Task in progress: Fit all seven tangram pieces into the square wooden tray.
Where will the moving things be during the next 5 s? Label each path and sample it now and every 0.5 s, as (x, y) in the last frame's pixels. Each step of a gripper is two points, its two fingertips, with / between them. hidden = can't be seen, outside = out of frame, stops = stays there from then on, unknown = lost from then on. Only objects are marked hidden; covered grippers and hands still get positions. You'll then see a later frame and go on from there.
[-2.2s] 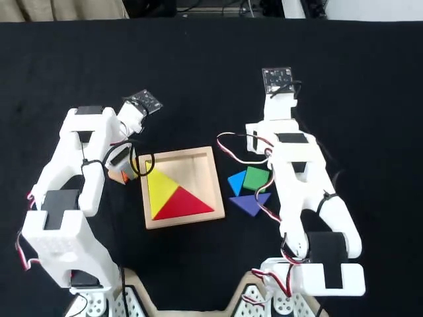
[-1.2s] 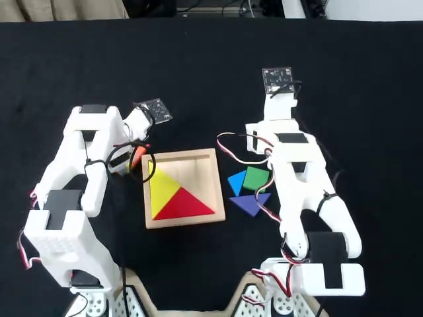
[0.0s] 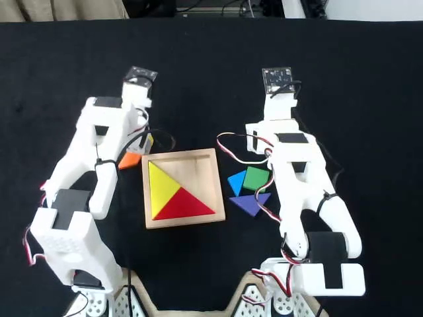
orange parallelogram: (134, 154) (134, 154) (124, 158) (114, 162) (111, 162) (111, 163) (109, 164) (107, 166) (109, 167) (112, 168) (117, 166)
left gripper: (133, 147)/(148, 149) (133, 147)/(148, 150) (122, 150)/(137, 154) (110, 153)/(126, 159) (107, 148)/(122, 153) (107, 158)/(123, 164) (102, 163)/(123, 168) (99, 164)/(122, 169) (102, 164)/(122, 169) (107, 163)/(123, 168) (113, 160)/(127, 164)

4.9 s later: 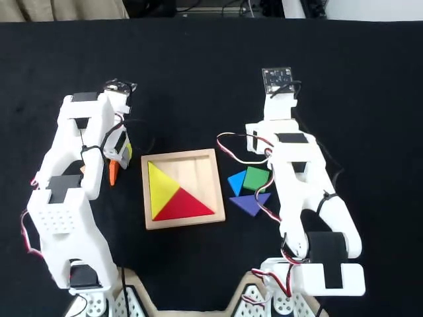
orange parallelogram: (114, 168) (128, 159) (158, 161) (203, 176) (210, 185) (208, 188) (204, 189) (202, 189) (204, 191) stops
left gripper: (110, 162)/(124, 166) (125, 150)/(139, 153) (155, 150)/(169, 152) (199, 168)/(211, 167) (205, 179)/(219, 177) (205, 181)/(220, 179) (197, 180)/(212, 178) (194, 180)/(207, 178) (200, 186)/(213, 184) (202, 183)/(216, 182) (128, 164)/(142, 162)
right gripper: (279, 157)/(270, 157) (283, 157)/(273, 157) (288, 156)/(279, 156) (296, 154)/(287, 153) (299, 154)/(290, 152) (298, 155)/(289, 154) (298, 156)/(289, 155) (298, 156)/(289, 155) (298, 156)/(289, 155) (298, 156)/(289, 155) (293, 157)/(284, 156)

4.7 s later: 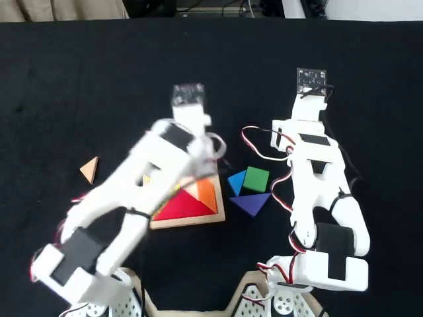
purple triangle: (251, 203) (251, 203) (251, 203) (252, 201) (253, 199) (254, 200) (252, 200) (250, 196) (246, 183) stops
green square: (256, 180) (256, 180) (256, 180) (254, 176) (248, 166) (245, 160) (245, 160) (245, 159) (243, 156) stops
left gripper: (197, 172)/(211, 170) (81, 158)/(96, 156) (86, 193)/(102, 190) (77, 195)/(93, 188) stops
right gripper: (298, 156)/(289, 155) (290, 157)/(280, 157) (278, 185)/(268, 188) (274, 189)/(265, 192) (269, 173)/(260, 176) (265, 174)/(257, 177) (269, 186)/(261, 191) (273, 193)/(264, 197) (270, 176)/(262, 180) (263, 171)/(253, 176) (254, 174)/(241, 183)

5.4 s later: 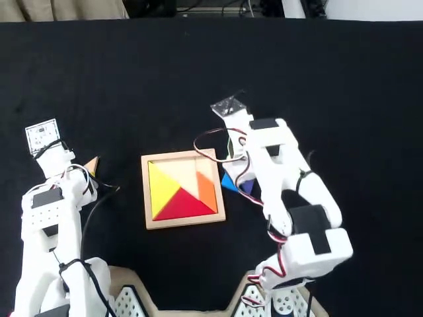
purple triangle: (247, 180) (247, 178) (248, 178) (247, 175) (241, 171) (216, 167) (209, 165) (205, 166) stops
right gripper: (252, 170)/(238, 180) (251, 169)/(238, 178) (251, 170)/(241, 178) (249, 167)/(239, 175) (243, 164)/(234, 172) (218, 160)/(208, 169) (211, 158)/(201, 167) (208, 163)/(198, 173) (207, 164)/(197, 174) (207, 163)/(197, 174) (203, 166)/(193, 177)

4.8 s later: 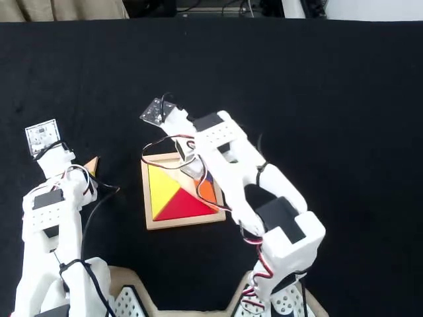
left gripper: (78, 197)/(94, 189) (78, 197)/(94, 189) (78, 197)/(94, 189) (78, 197)/(94, 189) (78, 196)/(94, 189) (76, 191)/(92, 187) (69, 173)/(89, 181) (77, 170)/(102, 180) (78, 167)/(103, 172) stops
right gripper: (208, 163)/(198, 174) (196, 171)/(186, 181) (207, 164)/(197, 174) (226, 152)/(216, 160) (252, 151)/(242, 155) (241, 148)/(230, 151) (256, 147)/(246, 149) stops

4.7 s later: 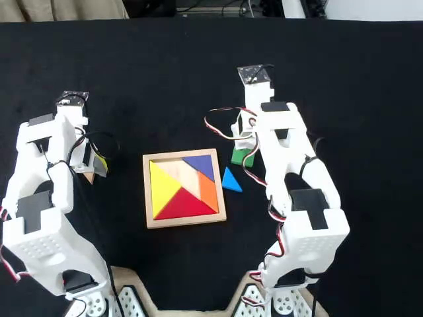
small tan triangle: (90, 170) (90, 169) (90, 169) (106, 172) (146, 178) (186, 184) hidden hidden (193, 185) stops
left gripper: (79, 168)/(105, 174) (81, 168)/(103, 174) (83, 167)/(101, 173) (99, 169)/(115, 174) (138, 174)/(152, 178) (176, 179)/(190, 182) (183, 183)/(199, 184) (187, 187)/(203, 186) (178, 178)/(197, 179) (112, 164)/(139, 160) (92, 183)/(114, 171)
right gripper: (256, 147)/(246, 150) (256, 147)/(246, 150) (256, 147)/(246, 149) (260, 146)/(250, 148) (270, 144)/(259, 145) (280, 143)/(269, 143) (280, 144)/(270, 143) (280, 144)/(270, 143) (280, 144)/(270, 143) (280, 139)/(270, 139) (253, 143)/(241, 142)

